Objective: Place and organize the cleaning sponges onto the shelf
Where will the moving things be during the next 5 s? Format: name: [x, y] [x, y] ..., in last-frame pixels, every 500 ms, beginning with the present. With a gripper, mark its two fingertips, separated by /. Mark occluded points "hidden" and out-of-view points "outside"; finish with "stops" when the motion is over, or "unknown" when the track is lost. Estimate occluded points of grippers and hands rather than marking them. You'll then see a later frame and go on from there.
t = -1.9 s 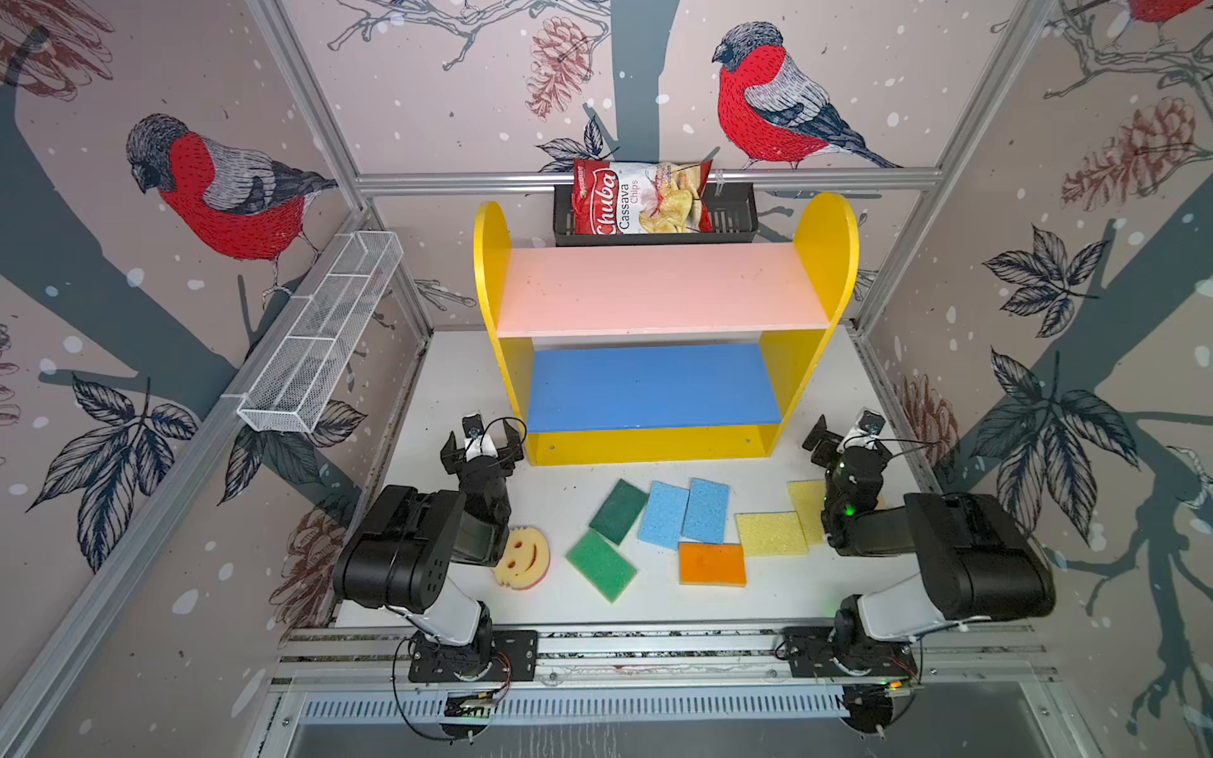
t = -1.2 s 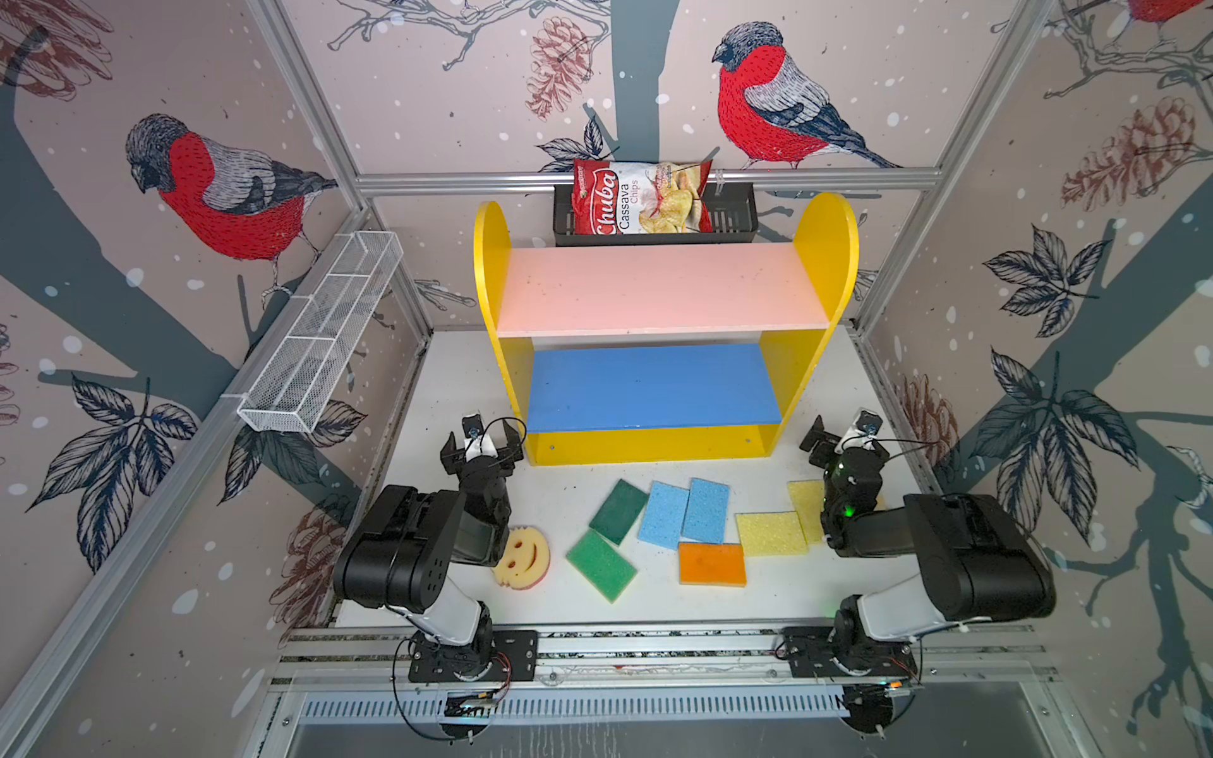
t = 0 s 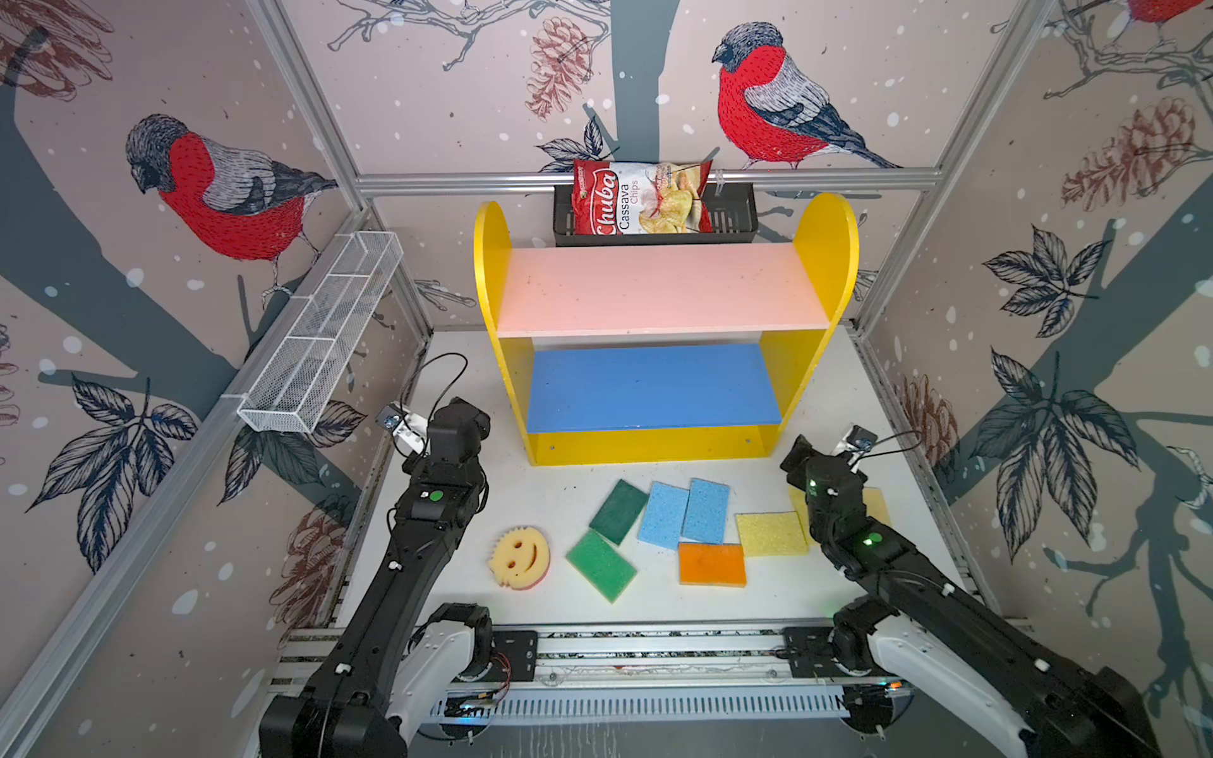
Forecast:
robot's left gripper: [423, 443]/[456, 401] [507, 482]/[529, 465] [561, 503]/[587, 496] [568, 492]/[594, 487] [575, 454]/[598, 449] [572, 436]/[593, 430] [574, 431]/[597, 425] [584, 493]/[610, 488] [592, 498]/[617, 492] stops
robot's right gripper: [800, 438]/[839, 458] [740, 478]/[750, 481] [701, 478]/[709, 480] [688, 442]/[694, 444] [701, 422]/[708, 424] [700, 414]/[706, 416] [678, 425]/[686, 426] [657, 451]/[669, 451] [654, 461]/[666, 461] [645, 480]/[652, 479] [628, 515]/[643, 510]

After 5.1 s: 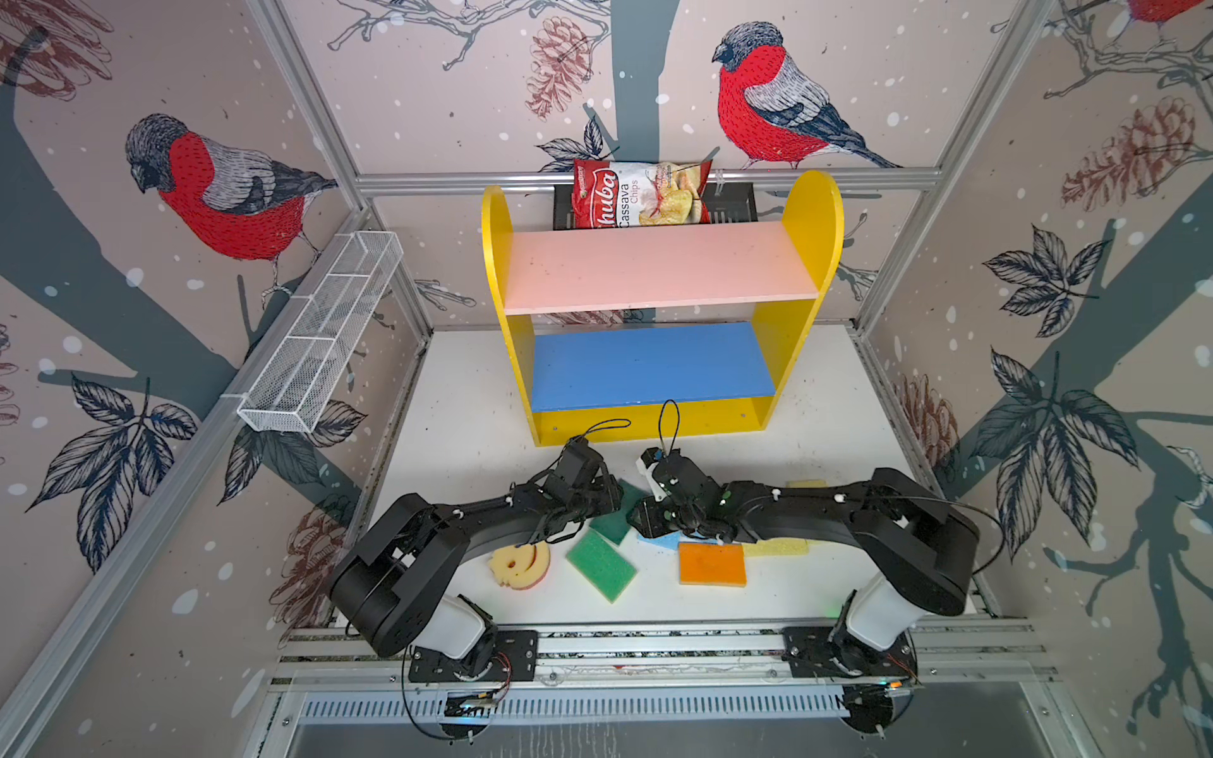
dark green sponge: [620, 512] [618, 506] [614, 500] [608, 487] [597, 465] [593, 455] [589, 447] [589, 447] [593, 434] stops
robot's left gripper: [600, 498]/[623, 493] [600, 500]/[619, 495] [600, 498]/[616, 493] [576, 478]/[601, 470] [555, 487]/[572, 480] [553, 493]/[572, 485] [564, 499]/[580, 492] [580, 483]/[582, 483] [598, 463]/[599, 462] [598, 474]/[599, 473] [568, 481]/[569, 480]
robot's right gripper: [627, 519]/[642, 515] [620, 498]/[639, 498] [623, 486]/[625, 486] [619, 473]/[620, 473] [609, 451]/[610, 451] [602, 431]/[604, 431] [603, 434]/[622, 433] [644, 461]/[647, 461] [663, 463]/[666, 463] [642, 472]/[645, 472] [612, 471]/[613, 471]

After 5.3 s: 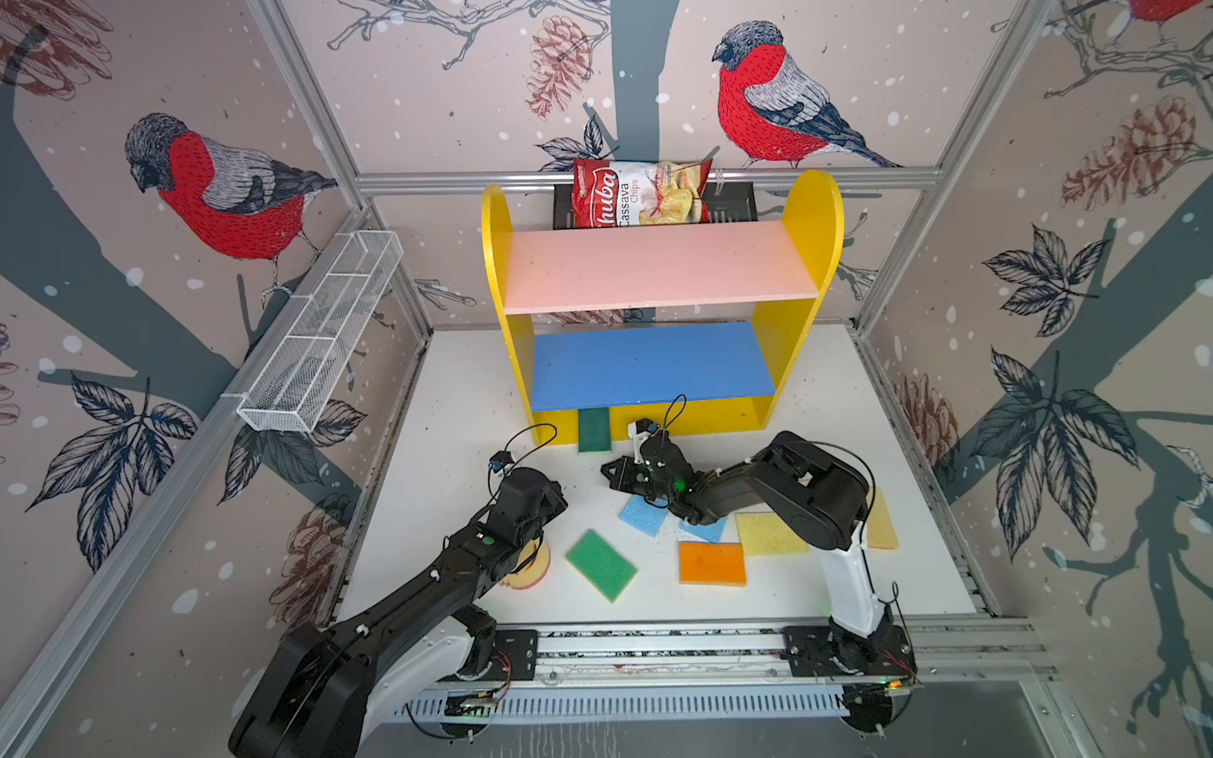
light blue sponge: [650, 504] [639, 497] [632, 491] [628, 487] [626, 482] [629, 483] [638, 492] stops
robot's left gripper: [552, 490]/[559, 485] [545, 497]/[557, 489] [546, 500]/[559, 491] [548, 501]/[560, 493] [550, 502]/[562, 494] [550, 504]/[563, 495] [553, 495]/[568, 486] [571, 488]/[589, 477] [592, 489]/[615, 479] [579, 470]/[583, 468] [569, 462]/[573, 459]
robot's right gripper: [601, 471]/[602, 471] [595, 458]/[596, 458] [595, 446]/[595, 447] [596, 440]/[597, 440] [597, 437]/[598, 438] [597, 434]/[597, 435] [613, 448]/[613, 449] [625, 467]/[629, 466] [648, 512]/[658, 510] [654, 507]/[665, 507] [646, 473]/[661, 474]

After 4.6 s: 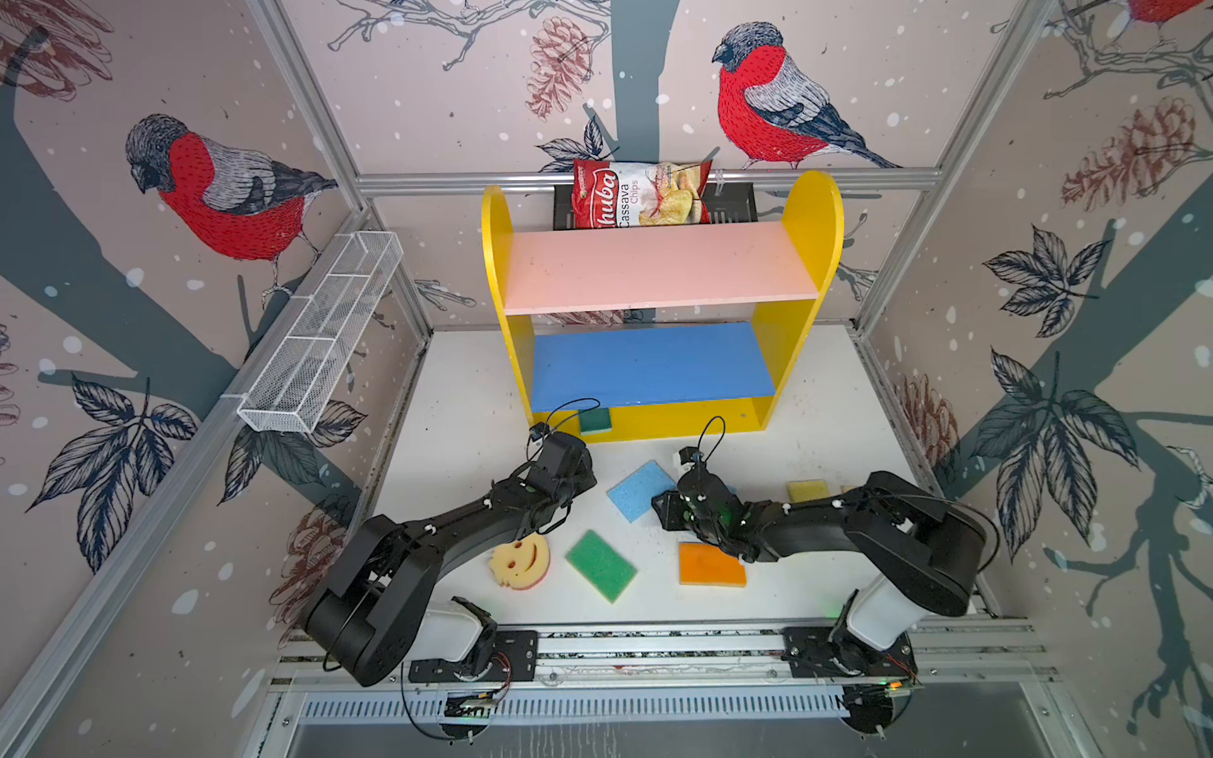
light blue sponge: [643, 491] [638, 486] [635, 484] [621, 476] [613, 472] [607, 470] [602, 460] stops
robot's left gripper: [579, 471]/[584, 469] [553, 457]/[561, 452] [514, 463]/[532, 449] [514, 463]/[532, 449] [511, 468]/[529, 454] stops
robot's right gripper: [653, 501]/[664, 501] [643, 473]/[660, 475] [633, 501]/[655, 499] [632, 480]/[633, 480] [623, 474]/[623, 474] [619, 474]/[620, 474] [616, 464]/[617, 464] stops

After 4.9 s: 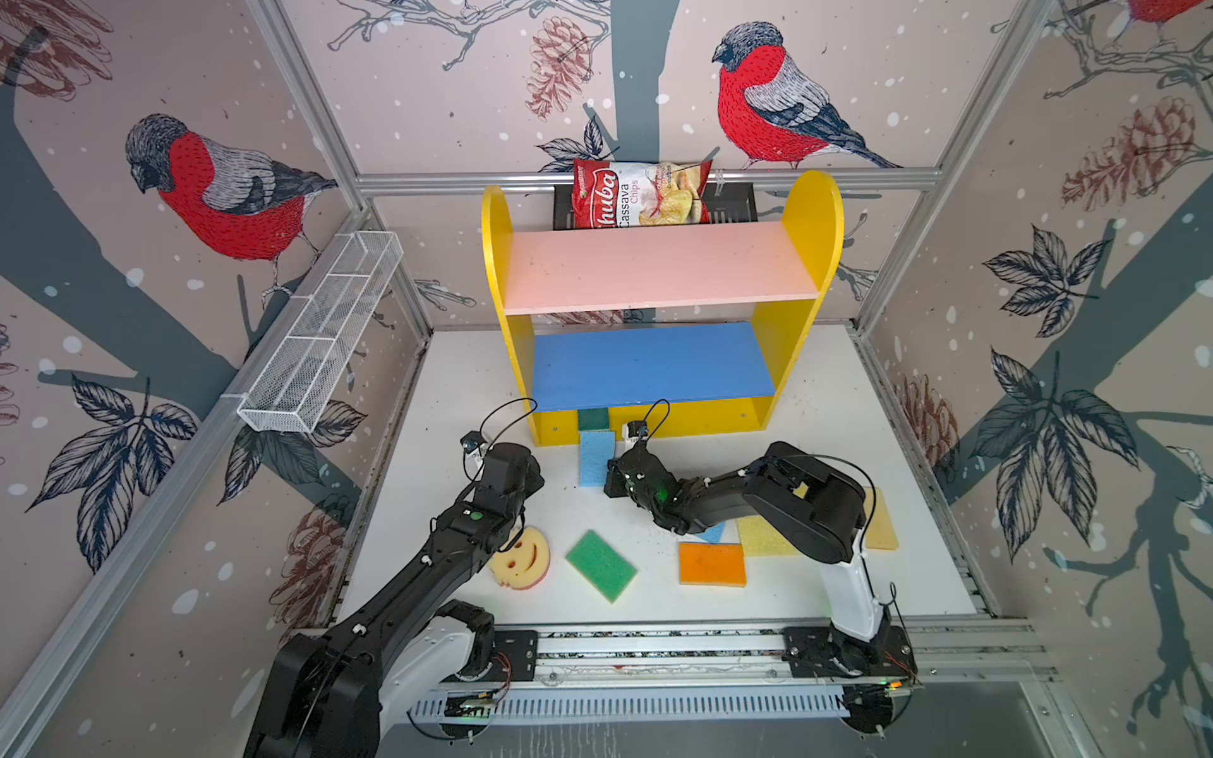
light blue sponge: [597, 459] [645, 450] [658, 440] [655, 438] [654, 440] [652, 432] [649, 425] stops
light blue sponge: [709, 512] [709, 512] [709, 512] [709, 512] [709, 512] [708, 503] [705, 493] [702, 486] [697, 485] [692, 485] [686, 483]
robot's right gripper: [608, 464]/[609, 464] [657, 463]/[658, 463] [674, 441]/[675, 441] [667, 439]/[687, 437] [657, 484]/[658, 484] [657, 461]/[657, 461] [658, 462]/[659, 462] [654, 456]/[655, 457] [654, 451]/[655, 451] [651, 461]/[652, 461] [643, 448]/[644, 448]

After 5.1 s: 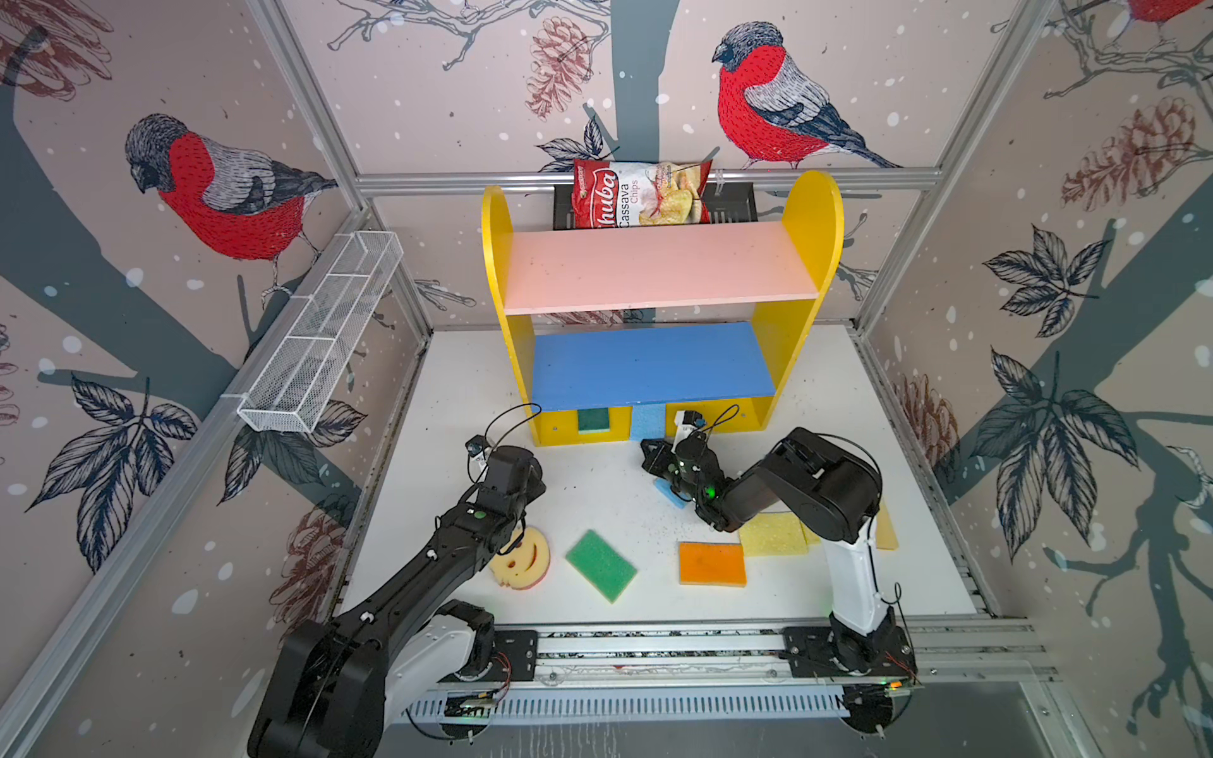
light blue sponge: [684, 481] [683, 479] [681, 476] [680, 475] [680, 474] [679, 472] [690, 482] [712, 500] [711, 499] [707, 495] [703, 491]
robot's left gripper: [513, 481]/[531, 468] [513, 482]/[531, 469] [513, 482]/[531, 469] [513, 483]/[531, 470] [513, 483]/[531, 470] [513, 483]/[531, 470] [512, 482]/[530, 470] [516, 473]/[534, 462] [545, 465]/[563, 457] stops
robot's right gripper: [644, 445]/[645, 445] [647, 443]/[648, 444] [648, 436]/[650, 437] [647, 434]/[648, 435] [647, 433]/[648, 434] [646, 431]/[647, 432] [656, 439]/[657, 440] [684, 452]/[687, 454] [719, 479]/[724, 481] [683, 456]/[684, 456] [663, 447]/[664, 447]

